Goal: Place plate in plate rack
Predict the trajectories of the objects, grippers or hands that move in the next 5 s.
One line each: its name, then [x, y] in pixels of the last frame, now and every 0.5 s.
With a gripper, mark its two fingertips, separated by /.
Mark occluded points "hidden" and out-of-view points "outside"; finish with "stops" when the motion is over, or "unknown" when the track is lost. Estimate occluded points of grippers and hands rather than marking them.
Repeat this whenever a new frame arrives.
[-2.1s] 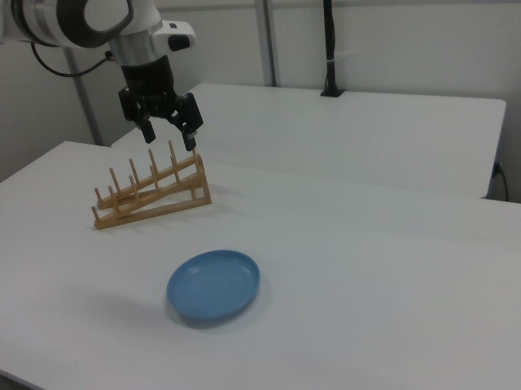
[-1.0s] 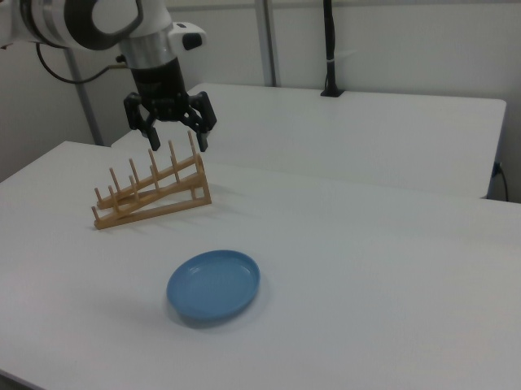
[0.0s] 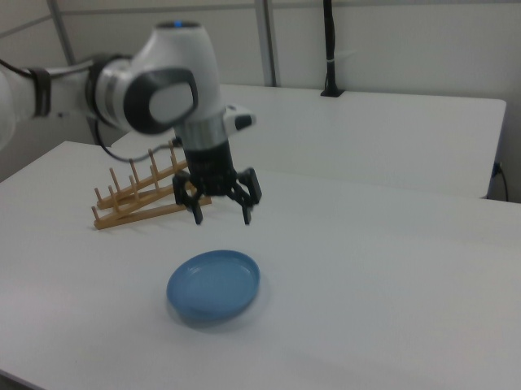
blue plate: [213, 285] [213, 285] [213, 285] [213, 285] [215, 281] [218, 275] [228, 261] [230, 213] [219, 163] [202, 122] [186, 104]
gripper: [249, 223]/[204, 223] [260, 249]/[219, 248] [267, 274]/[230, 271] [268, 291]/[236, 284] [263, 295]/[249, 290] [258, 291]/[255, 290] [264, 275]/[262, 274] [265, 213]/[264, 212] [244, 145]/[242, 145] [219, 110]/[218, 110] [190, 92]/[189, 91]

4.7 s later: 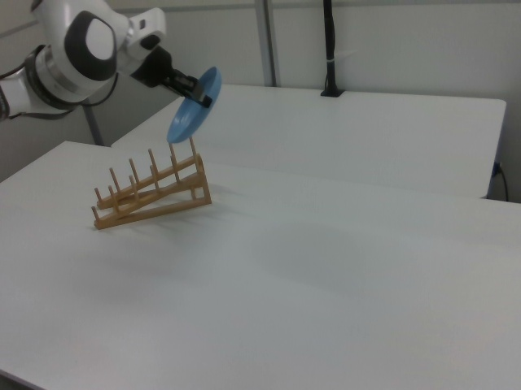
blue plate: [195, 105] [180, 103] [166, 102] [161, 108] [162, 119] [163, 129] [163, 139] [164, 148] stops
gripper: [208, 102]/[207, 102] [176, 85]/[174, 85] [166, 96]/[165, 95] [162, 101]/[161, 101] [162, 117]/[161, 117] [166, 121]/[165, 121] [164, 132]/[164, 132] [165, 140]/[160, 142] [165, 124]/[155, 124] [150, 110]/[137, 101] [122, 116]/[112, 104]

